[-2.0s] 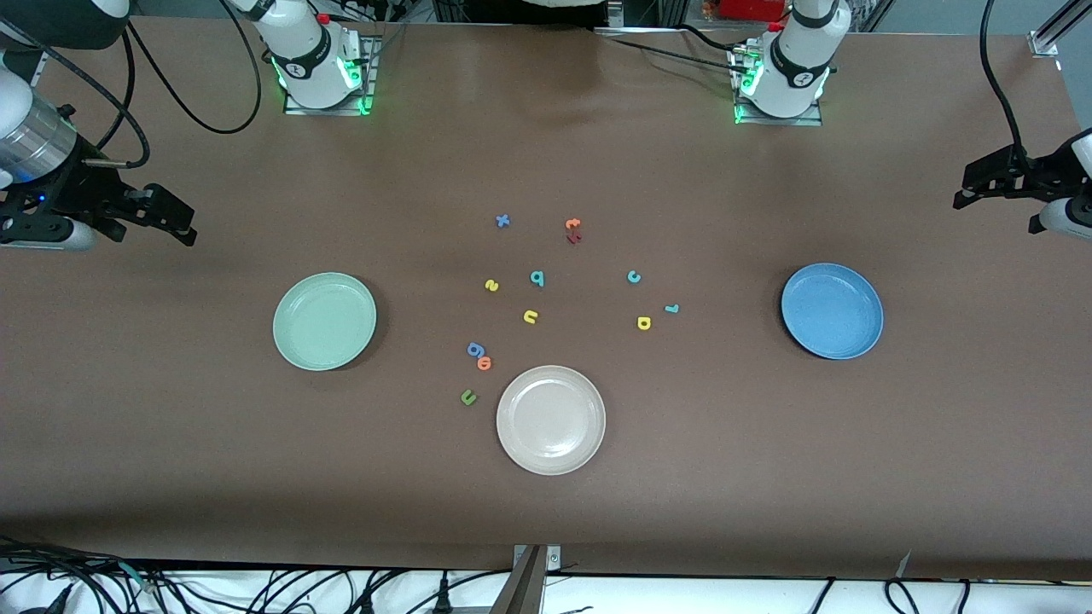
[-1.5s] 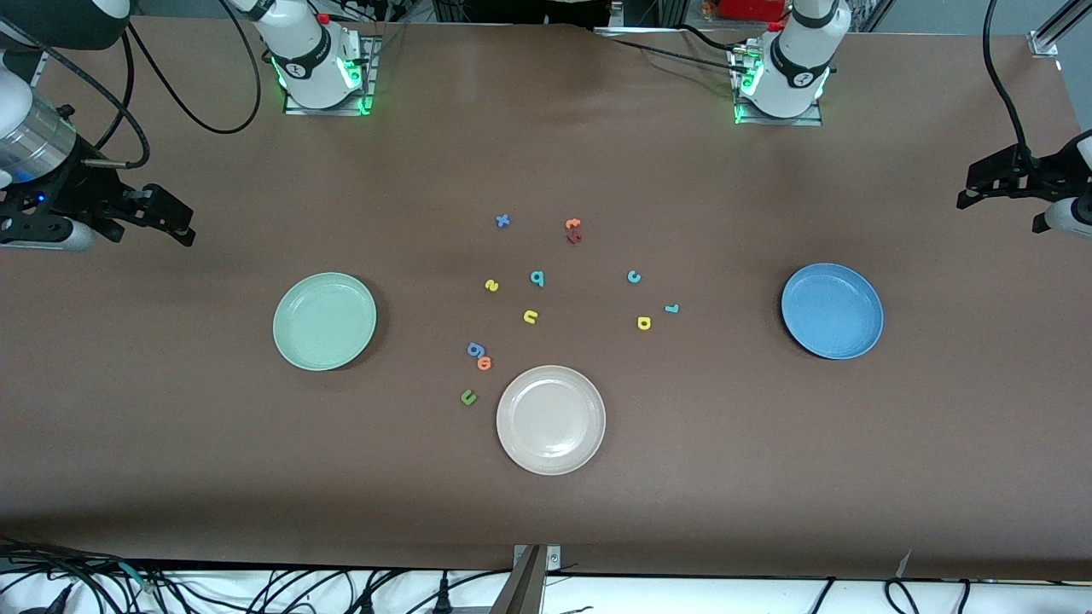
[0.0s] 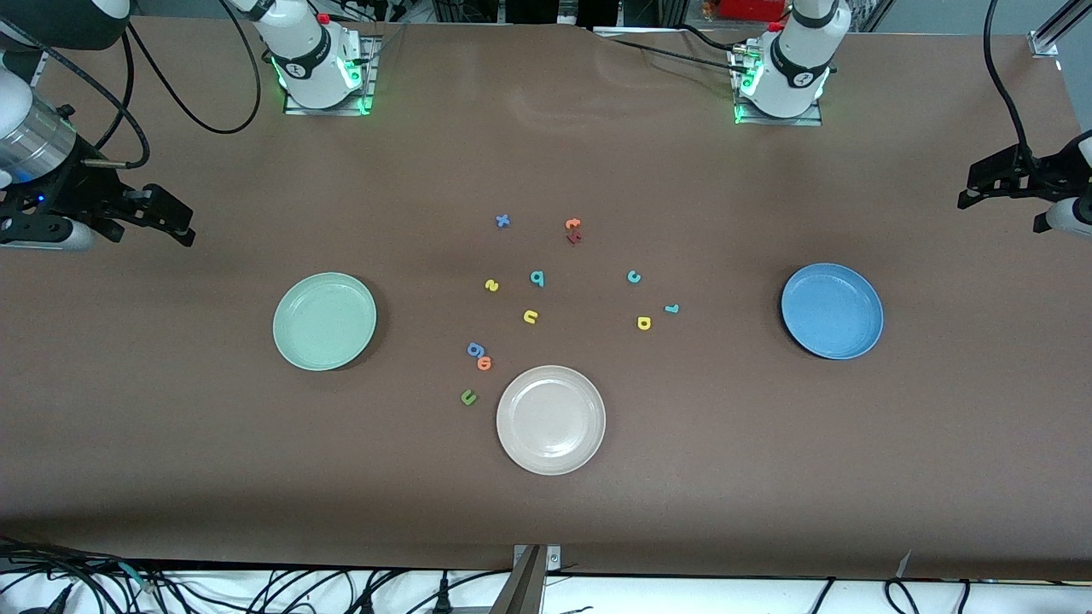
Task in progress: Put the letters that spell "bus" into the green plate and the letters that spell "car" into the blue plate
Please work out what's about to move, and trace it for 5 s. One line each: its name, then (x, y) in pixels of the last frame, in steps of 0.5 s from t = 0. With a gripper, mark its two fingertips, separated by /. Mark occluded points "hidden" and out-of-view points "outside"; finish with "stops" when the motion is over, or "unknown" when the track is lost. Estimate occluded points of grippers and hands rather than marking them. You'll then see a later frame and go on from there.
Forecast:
robot's left gripper: (962, 201)/(1032, 223) (963, 201)/(1033, 223) (964, 201)/(1034, 223) (965, 201)/(1035, 222) (968, 202)/(1038, 223) (974, 201)/(1045, 222) (978, 201)/(1049, 222) (978, 202)/(1050, 222) (954, 236)/(1025, 257) (841, 274)/(899, 299) (818, 287)/(871, 310)
robot's right gripper: (124, 237)/(189, 241) (124, 237)/(189, 241) (115, 237)/(180, 242) (103, 233)/(168, 239) (105, 223)/(171, 228) (90, 224)/(158, 229) (93, 222)/(161, 227) (121, 219)/(183, 222) (187, 240)/(248, 238) (311, 249)/(372, 241) (410, 259)/(463, 253)

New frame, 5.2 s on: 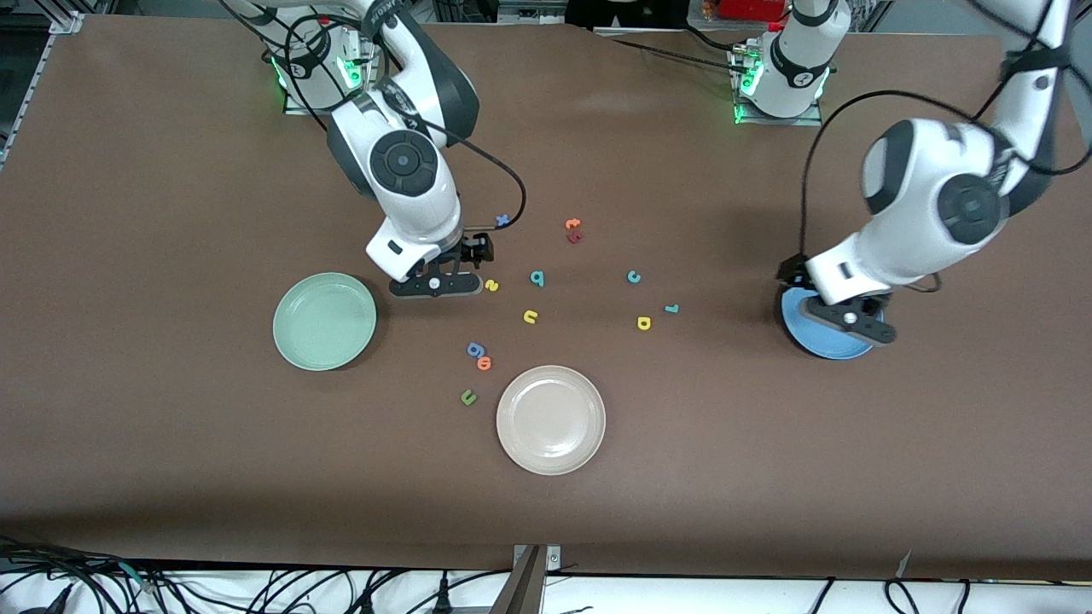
robot's left gripper: (783, 287)/(833, 307) (698, 306)/(742, 321) (656, 306)/(698, 315) (660, 301)/(698, 311) (659, 301)/(697, 311) (661, 303)/(693, 311) (663, 305)/(687, 311) (665, 306)/(685, 311) (669, 307)/(681, 311) (676, 312)/(688, 316) (776, 322)/(790, 328)
robot's right gripper: (422, 268)/(474, 265) (434, 297)/(482, 299) (455, 290)/(499, 297) (470, 290)/(505, 297) (475, 289)/(504, 299) (480, 283)/(507, 298) (491, 289)/(502, 295) (490, 290)/(501, 296) (461, 293)/(474, 299) (385, 309)/(398, 314) (317, 322)/(331, 326)

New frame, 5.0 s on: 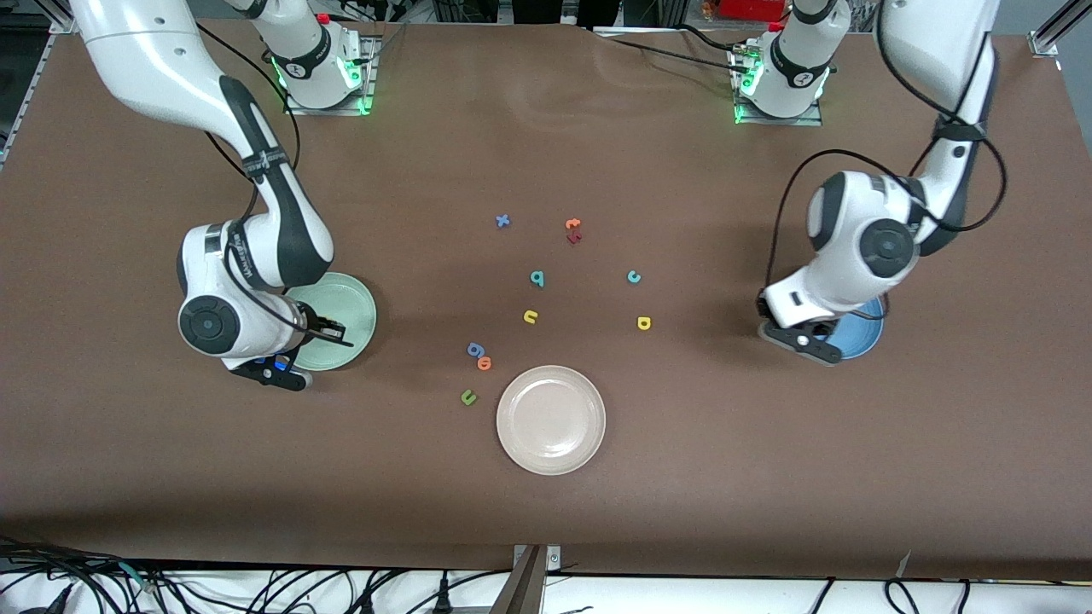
robot's left gripper: (769, 322)/(782, 328) (804, 315)/(817, 321) (825, 317)/(837, 323) (809, 313)/(842, 329) (739, 307)/(777, 319) (676, 308)/(715, 315) (633, 324)/(671, 328) (631, 328)/(666, 331) (629, 322)/(663, 326) (640, 323)/(654, 325) (673, 328)/(686, 331)
robot's right gripper: (318, 322)/(331, 326) (340, 310)/(382, 321) (434, 280)/(477, 294) (490, 280)/(526, 295) (506, 275)/(537, 288) (526, 268)/(554, 279) (528, 276)/(545, 282) (519, 281)/(531, 286) (416, 304)/(430, 308) (310, 325)/(324, 330) (325, 316)/(362, 329)

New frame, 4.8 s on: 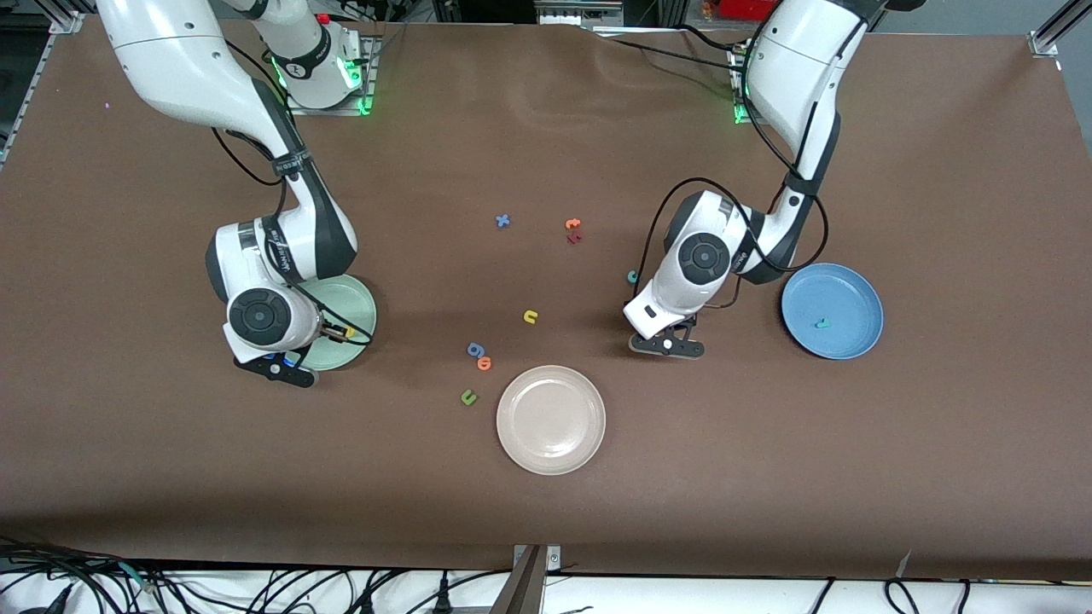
yellow letter u: (531, 317) (531, 317) (531, 317) hidden hidden hidden hidden hidden (336, 307) stops
robot's left gripper: (643, 325)/(656, 327) (769, 330)/(783, 336) (839, 322)/(851, 329) (826, 319)/(838, 325) (819, 315)/(845, 328) (745, 304)/(787, 319) (657, 279)/(699, 291) (635, 276)/(672, 294) (618, 264)/(653, 283) (620, 262)/(652, 280) (628, 270)/(643, 278)
robot's right gripper: (302, 320)/(327, 329) (384, 315)/(427, 332) (490, 297)/(524, 311) (509, 309)/(542, 320) (515, 315)/(534, 321) (511, 318)/(523, 322) (384, 342)/(399, 344) (321, 333)/(336, 336) (309, 320)/(347, 327) (271, 324)/(325, 334) (230, 238)/(293, 246)

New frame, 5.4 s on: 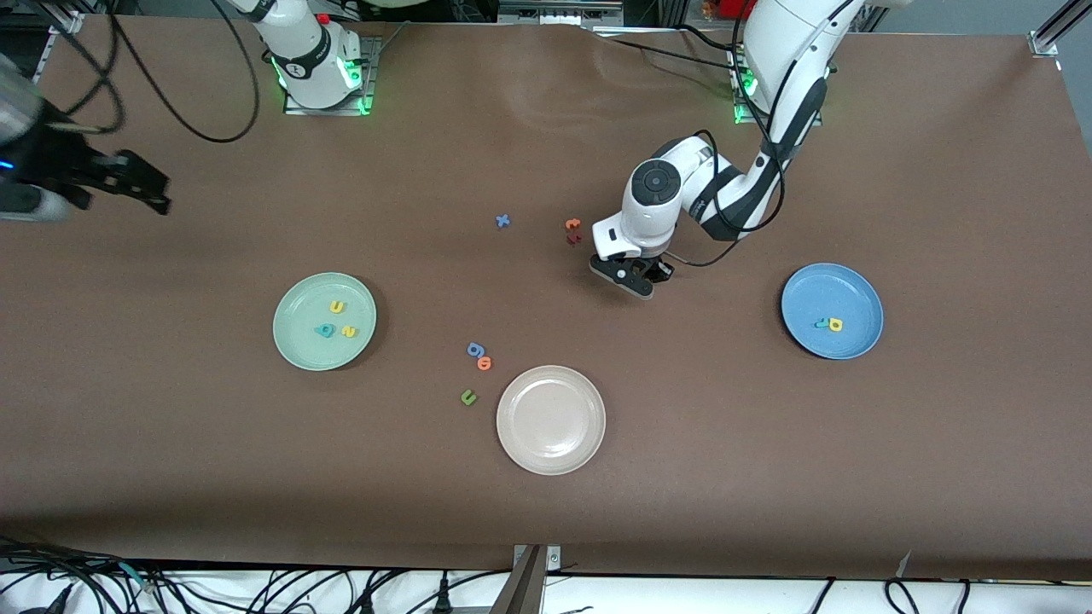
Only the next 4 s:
robot's left gripper: (630, 271)/(642, 277) (646, 288)/(657, 294) (743, 322)/(754, 330) (830, 318)/(841, 327) (816, 294)/(833, 307) (879, 281)/(924, 312) (965, 259)/(1033, 293) (977, 264)/(1058, 289) (948, 230)/(1030, 248)
robot's right gripper: (99, 205)/(170, 210) (53, 188)/(130, 194) (63, 184)/(133, 190) (113, 236)/(178, 238) (112, 246)/(177, 246) (106, 245)/(170, 246) stops

